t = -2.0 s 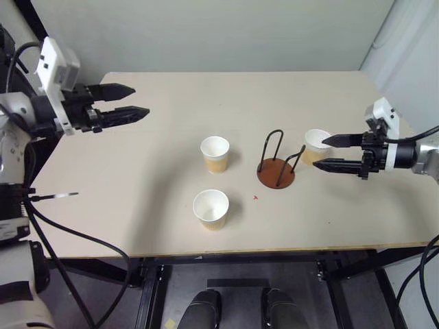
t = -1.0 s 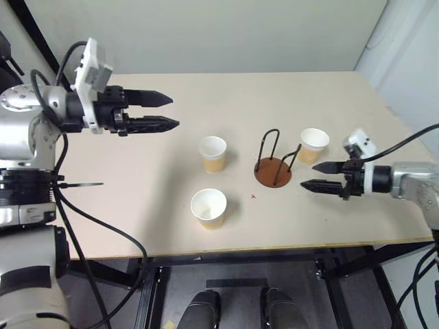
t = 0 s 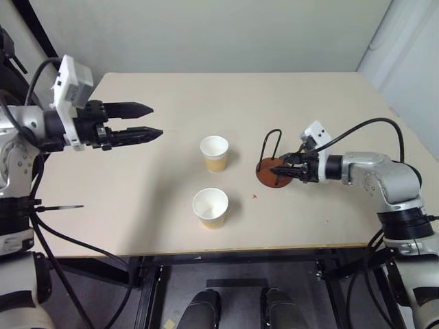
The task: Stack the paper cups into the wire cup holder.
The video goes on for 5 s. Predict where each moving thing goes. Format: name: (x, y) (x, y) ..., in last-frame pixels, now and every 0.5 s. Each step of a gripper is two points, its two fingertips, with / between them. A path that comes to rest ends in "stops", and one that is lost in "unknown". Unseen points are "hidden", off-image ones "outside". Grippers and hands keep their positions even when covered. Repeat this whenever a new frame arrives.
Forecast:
wire cup holder with wooden base: (276, 163) (272, 169) (268, 176) (267, 176) stops
paper cup with tan sleeve: (313, 146) (313, 146) (312, 146) (311, 146) (313, 146) (314, 146) (311, 146) (307, 142) (300, 135) (294, 128) (280, 139)
left gripper: (154, 110)/(163, 132) (161, 133)/(167, 156) (169, 156)/(171, 180) (172, 165)/(172, 189) (174, 163)/(175, 187) (177, 156)/(179, 179) (177, 142)/(180, 166) (173, 138)/(176, 162) (172, 137)/(175, 161) stops
right gripper: (279, 158)/(269, 169) (278, 165)/(271, 174) (277, 172)/(274, 178) (279, 174)/(278, 178) (292, 174)/(293, 188) (309, 167)/(310, 192) (313, 144)/(312, 170) (311, 138)/(308, 160) (306, 134)/(302, 152) (301, 131)/(296, 144) (287, 142)/(283, 154)

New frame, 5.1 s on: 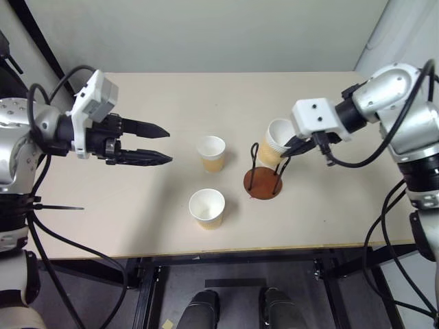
paper cup with tan sleeve: (277, 143) (275, 153) (271, 167) hidden hidden (268, 167) stops
paper cup with tan sleeve: (208, 209) (208, 209) (208, 209) (205, 209) (205, 209) (208, 207) (224, 185) (255, 136) (273, 125) (274, 136) (273, 148)
left gripper: (170, 135)/(173, 159) (168, 137)/(170, 162) (161, 142)/(163, 167) (153, 145)/(154, 172) (147, 146)/(148, 172) (151, 147)/(152, 174) (154, 145)/(154, 174) (149, 138)/(149, 168) (151, 136)/(151, 165) stops
right gripper: (284, 145)/(280, 156) (280, 152)/(282, 169) (272, 154)/(283, 191) (237, 175)/(253, 210) (215, 189)/(234, 220) (213, 204)/(228, 223) (229, 193)/(233, 200) (262, 143)/(261, 153) (281, 133)/(278, 143) (282, 145)/(281, 153) (273, 140)/(278, 153)

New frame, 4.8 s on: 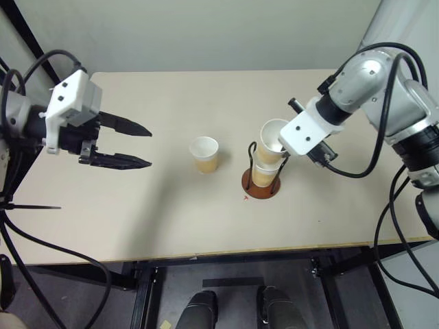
wire cup holder with wooden base: (263, 174) (263, 174) (265, 174) (266, 173) (270, 173) (273, 173) (275, 173) (276, 173) (278, 173) (281, 173) (283, 173)
paper cup with tan sleeve: (266, 167) (266, 167) (268, 167) (269, 167) (274, 166) (277, 166) (279, 166) (279, 166) (282, 166) (284, 166) (287, 167)
paper cup with tan sleeve: (274, 141) (270, 158) (271, 161) (271, 161) (276, 161) (279, 161) (281, 160) (282, 160) (284, 161) (287, 161) (290, 161)
paper cup with tan sleeve: (205, 154) (205, 154) (209, 153) (210, 153) (215, 152) (218, 152) (220, 151) (224, 147) (239, 127) (254, 107) (276, 109)
left gripper: (152, 135)/(152, 164) (153, 136)/(153, 164) (177, 134)/(173, 163) (196, 142)/(188, 166) (202, 135)/(195, 156) (211, 136)/(204, 157) (217, 141)/(209, 162) (223, 140)/(216, 161) (236, 123)/(233, 138) (249, 106)/(250, 115) (271, 108)/(272, 117)
right gripper: (282, 149)/(282, 157) (260, 125)/(271, 148) (259, 113)/(267, 142) (276, 110)/(278, 138) (296, 115)/(296, 140) (300, 118)/(300, 143) (303, 121)/(303, 146) (307, 121)/(307, 146) (323, 126)/(321, 150) (338, 132)/(335, 153) (350, 136)/(344, 158)

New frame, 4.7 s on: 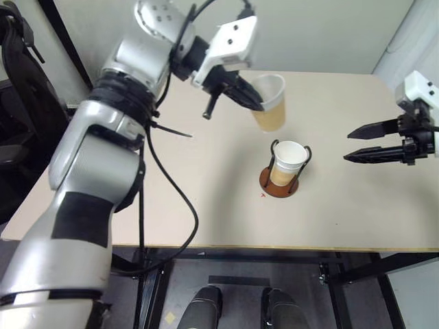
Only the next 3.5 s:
wire cup holder with wooden base: (281, 173) (285, 173) (288, 173) (290, 174) (290, 174) (291, 175) (290, 174) (287, 173)
paper cup with tan sleeve: (285, 167) (288, 167) (292, 167) (294, 167) (295, 168) (295, 169) (295, 168) (291, 167)
paper cup with tan sleeve: (287, 161) (291, 161) (295, 162) (297, 162) (298, 163) (299, 164) (298, 163) (294, 162)
paper cup with tan sleeve: (268, 102) (281, 113) (295, 124) (300, 131) (300, 135) (300, 140) (302, 153) (296, 156)
left gripper: (263, 101)/(264, 110) (277, 112)/(277, 121) (291, 123)/(290, 131) (296, 129)/(296, 138) (296, 135)/(295, 142) (296, 140)/(295, 147) (308, 119)/(299, 142) (232, 94)/(235, 119)
right gripper: (346, 136)/(343, 158) (352, 135)/(345, 158) (357, 134)/(348, 159) (358, 136)/(347, 161) (357, 138)/(345, 163) (355, 139)/(343, 165) (352, 136)/(340, 161) (358, 128)/(346, 146)

